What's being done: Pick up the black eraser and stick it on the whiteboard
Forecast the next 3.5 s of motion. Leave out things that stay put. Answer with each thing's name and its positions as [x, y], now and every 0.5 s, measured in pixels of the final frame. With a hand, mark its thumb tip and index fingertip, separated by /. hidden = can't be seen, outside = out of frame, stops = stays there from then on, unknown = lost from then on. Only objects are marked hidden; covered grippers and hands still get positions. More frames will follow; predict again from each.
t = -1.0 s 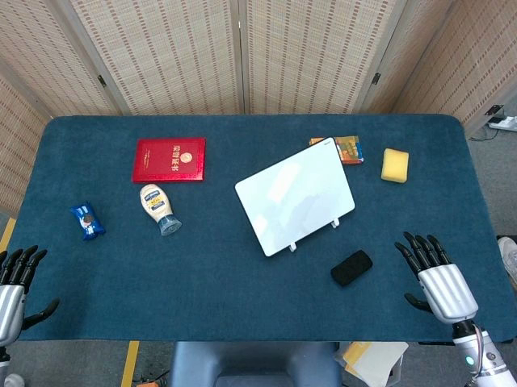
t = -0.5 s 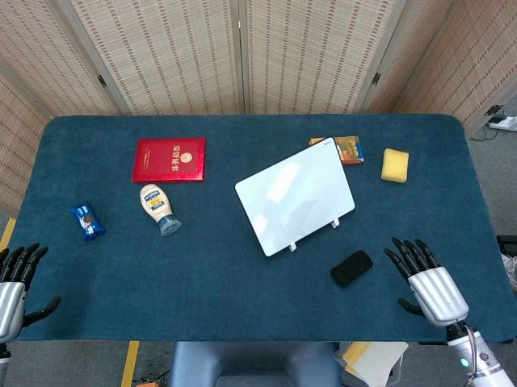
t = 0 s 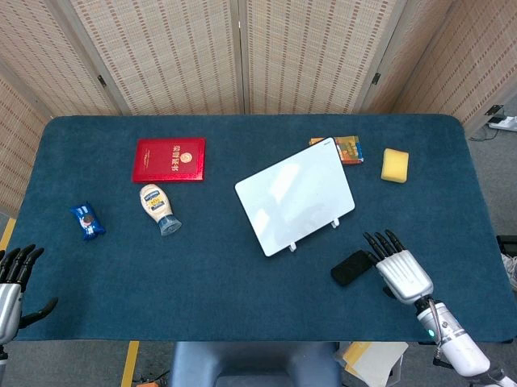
black eraser: [351, 268] [351, 268] [351, 268] [351, 264] [334, 232] [312, 205] [306, 197] [305, 197]
left robot hand: [57, 298]/[43, 249] [54, 299]/[38, 249] [53, 300]/[37, 249] [52, 300]/[34, 249] stops
right robot hand: [384, 289]/[367, 253] [370, 278]/[355, 250] [364, 274]/[349, 249] [361, 271]/[346, 244] [345, 241]/[336, 213] [324, 215]/[315, 188] [316, 210]/[305, 173] [327, 219]/[317, 176]

